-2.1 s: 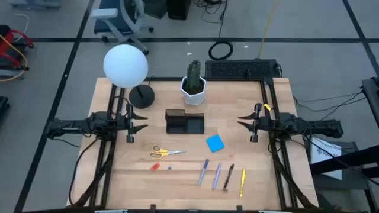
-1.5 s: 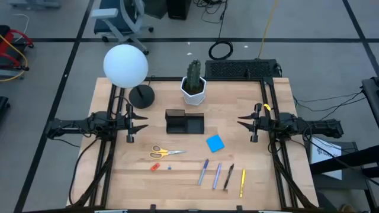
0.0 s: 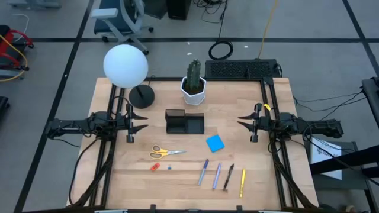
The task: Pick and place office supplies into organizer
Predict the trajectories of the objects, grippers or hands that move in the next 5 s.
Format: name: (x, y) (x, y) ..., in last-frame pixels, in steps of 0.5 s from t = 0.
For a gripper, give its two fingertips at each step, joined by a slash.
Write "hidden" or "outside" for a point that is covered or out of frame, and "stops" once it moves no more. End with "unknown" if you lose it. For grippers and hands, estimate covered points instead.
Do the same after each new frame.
robot's right gripper: (237, 123)/(237, 120) (237, 123)/(237, 120) (237, 123)/(237, 120) (237, 123)/(237, 120) (237, 123)/(237, 120) (237, 123)/(237, 120) (237, 123)/(237, 120) (237, 123)/(237, 120) (237, 122)/(238, 119) (238, 121)/(238, 118) (243, 117)/(242, 114)

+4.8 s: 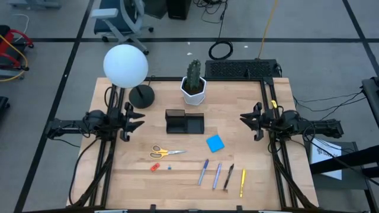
robot's left gripper: (145, 116)/(144, 122) (138, 113)/(136, 119) (136, 108)/(134, 115) (153, 111)/(152, 119) (149, 101)/(151, 108) (145, 101)/(148, 108) stops
robot's right gripper: (239, 120)/(239, 117) (246, 116)/(245, 113) (250, 116)/(250, 113) (239, 120)/(239, 116) (232, 112)/(233, 108) (232, 109)/(234, 106) (227, 113)/(230, 110) (227, 118)/(229, 115) (213, 142)/(213, 138) (217, 154)/(216, 152) (229, 167)/(226, 165)

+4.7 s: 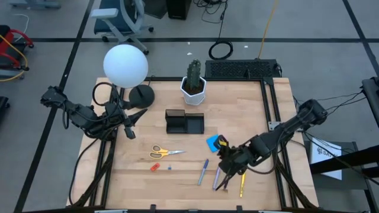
black pen: (229, 177) (229, 177) (229, 177) (229, 177) (229, 177) (229, 177) (229, 177) hidden hidden hidden (200, 160)
robot's right gripper: (220, 158)/(218, 156) (231, 171)/(229, 169) (230, 176)/(228, 174) (231, 182)/(227, 178) (231, 182)/(226, 178) (231, 181)/(226, 177) (230, 181)/(227, 178) (229, 180)/(228, 179) (226, 180)/(225, 179) (219, 177)/(218, 176) (194, 162)/(194, 161)

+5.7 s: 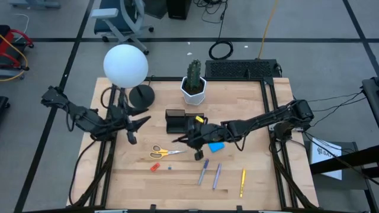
robot's left gripper: (150, 110)/(152, 116) (154, 121)/(156, 129) (169, 128)/(170, 135) (171, 131)/(172, 138) (173, 133)/(173, 141) (176, 134)/(176, 142) (180, 131)/(181, 139) (180, 131)/(181, 138) (180, 136)/(180, 138) stops
robot's right gripper: (178, 140)/(178, 139) (175, 134)/(175, 133) (178, 140)/(178, 139) (179, 138)/(178, 137) (178, 138)/(178, 137) (177, 139)/(177, 137) (177, 139)/(177, 138) (177, 139)/(177, 138) (177, 139)/(177, 138) (178, 140)/(177, 137) (186, 133)/(185, 129)

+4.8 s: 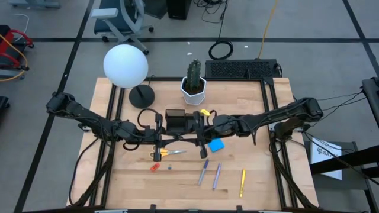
black pen: (178, 135) (175, 136) (171, 137) (169, 137) (168, 138) (168, 137) (168, 136) (169, 137) (169, 139) stops
robot's left gripper: (180, 136)/(180, 138) (177, 141)/(177, 143) (172, 139)/(173, 141) (171, 139)/(172, 141) (171, 140)/(172, 142) (172, 142)/(172, 143) (173, 141)/(173, 141) (174, 141)/(174, 141) (174, 144)/(174, 145) stops
robot's right gripper: (181, 139)/(180, 135) (187, 135)/(187, 131) (187, 135)/(186, 132) (185, 135)/(185, 132) (183, 134)/(183, 131) (182, 131)/(182, 128) (182, 125)/(182, 122) (173, 128)/(174, 123) (172, 125)/(172, 120) (168, 130)/(168, 125) (167, 130)/(167, 127)

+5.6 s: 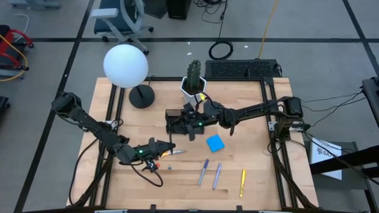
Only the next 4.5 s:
black pen: (171, 141) (170, 142) (168, 146) (168, 145) (168, 145) (174, 136) (176, 119) (181, 113) (183, 111) (184, 111)
robot's left gripper: (175, 144)/(175, 145) (172, 142)/(173, 146) (165, 142)/(168, 148) (163, 138)/(167, 145) (161, 129)/(166, 137) (155, 118)/(162, 127) (153, 107)/(162, 114) (158, 109)/(165, 117) (163, 112)/(167, 122) (167, 112)/(170, 121)
robot's right gripper: (167, 129)/(167, 128) (167, 131)/(167, 129) (169, 133)/(168, 132) (172, 134)/(171, 133) (173, 139)/(172, 138) (173, 135)/(173, 133) (176, 118)/(177, 117) (178, 111)/(179, 109) (181, 108)/(181, 107) (184, 106)/(184, 104)

